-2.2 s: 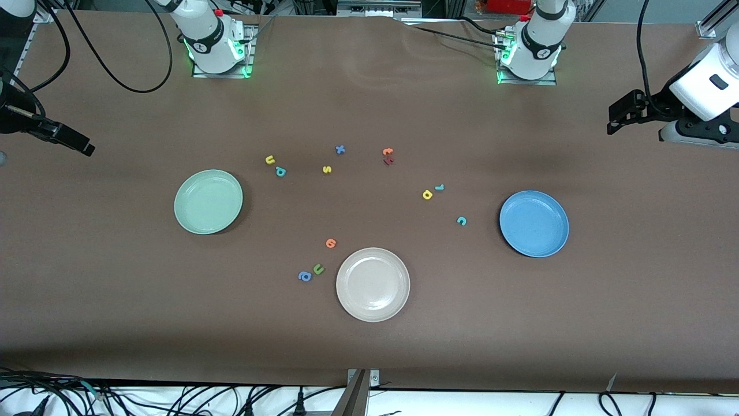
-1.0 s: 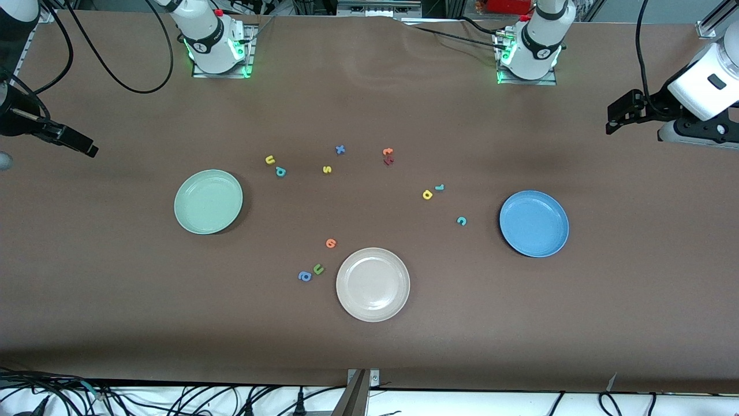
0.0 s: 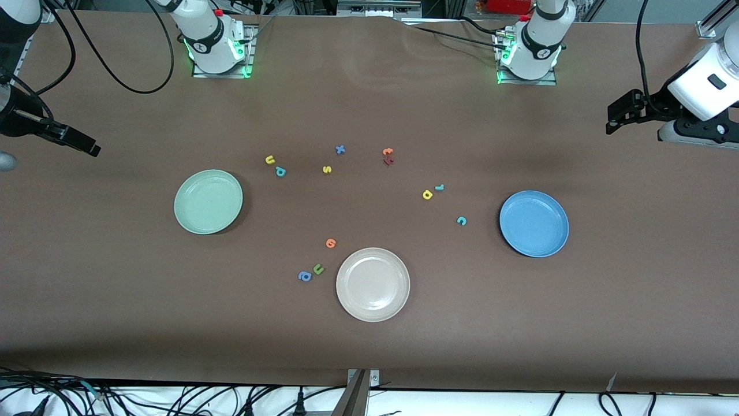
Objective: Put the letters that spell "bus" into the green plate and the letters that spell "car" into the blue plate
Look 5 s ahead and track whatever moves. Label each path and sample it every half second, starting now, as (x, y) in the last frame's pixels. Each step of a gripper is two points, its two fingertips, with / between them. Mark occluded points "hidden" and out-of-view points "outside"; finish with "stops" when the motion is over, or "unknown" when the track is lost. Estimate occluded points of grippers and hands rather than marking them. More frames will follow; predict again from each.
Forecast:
robot's left gripper: (609, 129)/(656, 136) (609, 129)/(656, 136) (609, 129)/(656, 136) (609, 129)/(656, 136) (609, 129)/(656, 135) (609, 129)/(656, 135) (609, 129)/(656, 135) (608, 129)/(655, 136) (539, 138)/(581, 151) (469, 155)/(502, 172) (442, 160)/(469, 177)
robot's right gripper: (59, 139)/(98, 152) (62, 138)/(101, 151) (63, 139)/(102, 152) (63, 139)/(102, 152) (65, 139)/(103, 152) (67, 139)/(105, 152) (68, 140)/(106, 153) (71, 135)/(109, 149) (135, 136)/(169, 155) (212, 153)/(237, 172) (237, 151)/(259, 170)

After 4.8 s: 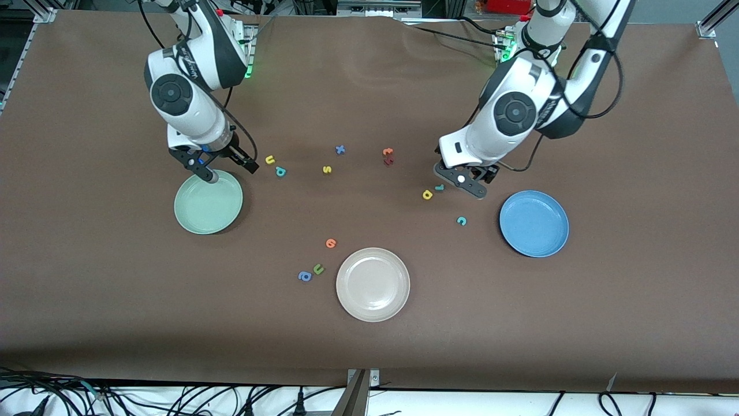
robot's left gripper: (445, 159)/(473, 176) (436, 168)/(461, 187) (430, 175)/(450, 195) (433, 177)/(451, 197) (433, 181)/(448, 198) (435, 185)/(445, 196) (439, 190)/(441, 193) (460, 190)/(462, 193) (528, 215)/(530, 218) (530, 213)/(540, 234) (530, 196)/(548, 228)
robot's right gripper: (228, 150)/(252, 169) (255, 156)/(275, 175) (259, 148)/(277, 165) (263, 152)/(275, 163) (264, 154)/(274, 163) (265, 155)/(275, 165) (263, 155)/(273, 164) (264, 156)/(274, 166) (265, 157)/(274, 165) (266, 158)/(271, 163) (223, 150)/(229, 155)

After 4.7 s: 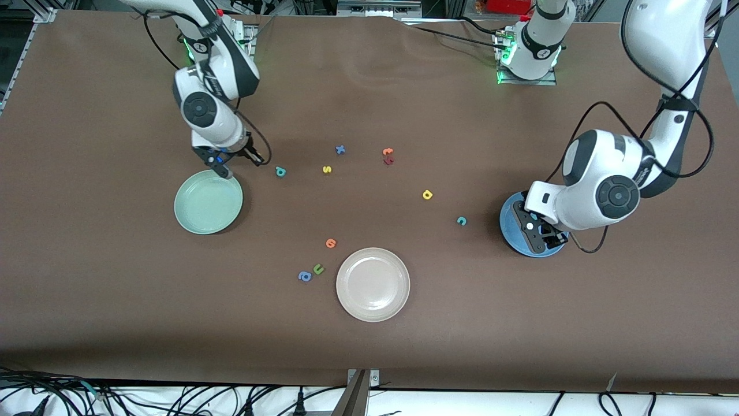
robot's left gripper: (524, 206)/(539, 236) (535, 186)/(558, 217) (492, 172)/(527, 192) (468, 173)/(506, 184) (474, 178)/(512, 188) (474, 178)/(512, 188) (477, 184)/(514, 193) (470, 216)/(504, 225) (459, 223)/(489, 232) (447, 215)/(470, 223) (452, 215)/(466, 219)
robot's right gripper: (252, 154)/(258, 159) (196, 155)/(203, 160) (188, 177)/(195, 181) (190, 181)/(199, 187) (176, 177)/(197, 188) (201, 165)/(223, 183) (251, 168)/(270, 189) (272, 159)/(289, 178) (273, 162)/(286, 176) stops

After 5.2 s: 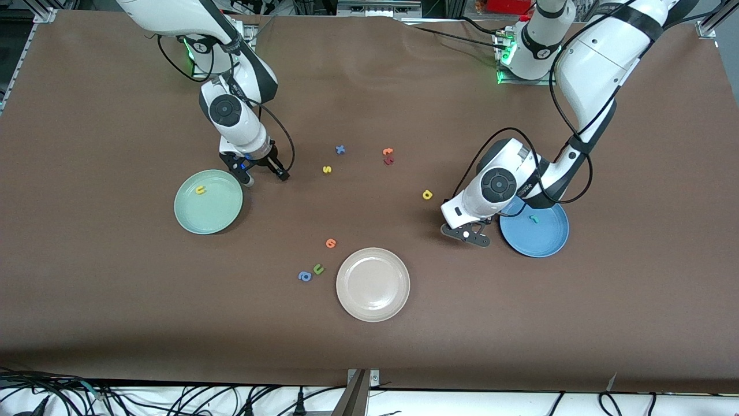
robot's left gripper: (452, 215)/(466, 219) (456, 218)/(465, 221) (491, 224)/(501, 227) (519, 228)/(531, 232) (499, 215)/(531, 224) (437, 200)/(469, 204) (415, 193)/(442, 194) (414, 191)/(435, 192) (421, 195)/(435, 196) (428, 198)/(437, 199) (462, 210)/(473, 211)
robot's right gripper: (273, 164)/(285, 177) (277, 168)/(285, 176) (275, 167)/(282, 175) (227, 163)/(236, 172) (204, 182)/(214, 189) (204, 184)/(219, 196) (210, 157)/(232, 177) (280, 146)/(297, 169) (298, 159)/(323, 172) (313, 165)/(333, 172) (318, 164)/(337, 170)

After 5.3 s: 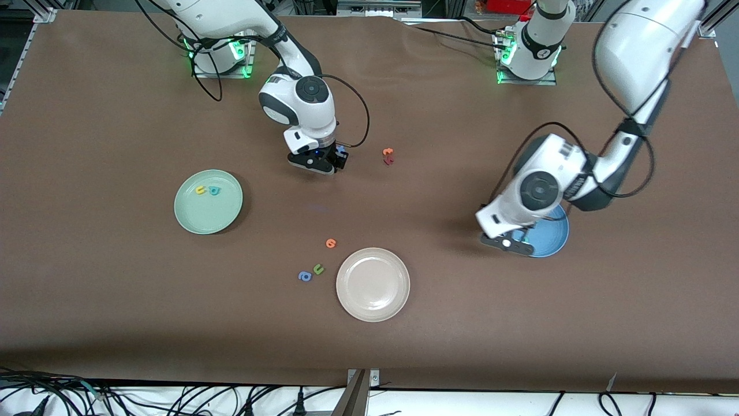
yellow letter s: hidden hidden hidden (288, 179) (220, 190) hidden (209, 208) stops
robot's left gripper: (495, 220)/(506, 223) (508, 219)/(530, 226) (507, 216)/(542, 226) (545, 194)/(588, 203) (583, 182)/(628, 192) (586, 180)/(631, 189) (588, 166)/(634, 175) (588, 162)/(634, 171) (589, 159)/(635, 167) stops
robot's right gripper: (318, 165)/(336, 170) (323, 167)/(332, 170) (319, 170)/(327, 172) (286, 176)/(294, 179) (215, 187)/(224, 189) (200, 200)/(209, 201) (196, 201)/(214, 204) (166, 184)/(200, 192) (112, 158)/(153, 169) (91, 149)/(136, 155) (95, 158)/(140, 162)

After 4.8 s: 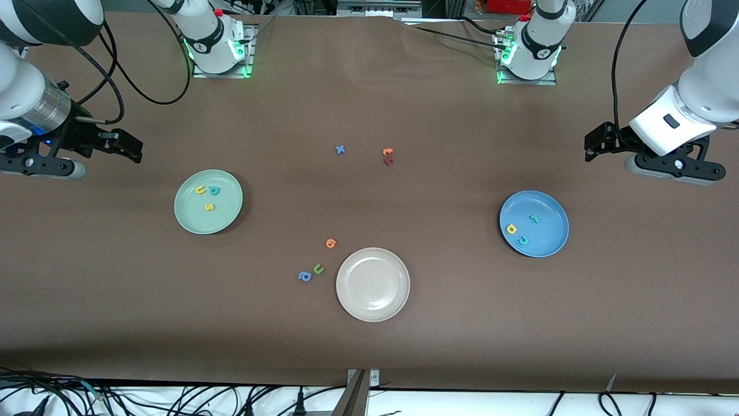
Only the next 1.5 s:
robot's right gripper: (93, 154)/(138, 159) (101, 168)/(145, 173) (104, 171)/(147, 177) (105, 177)/(148, 183)

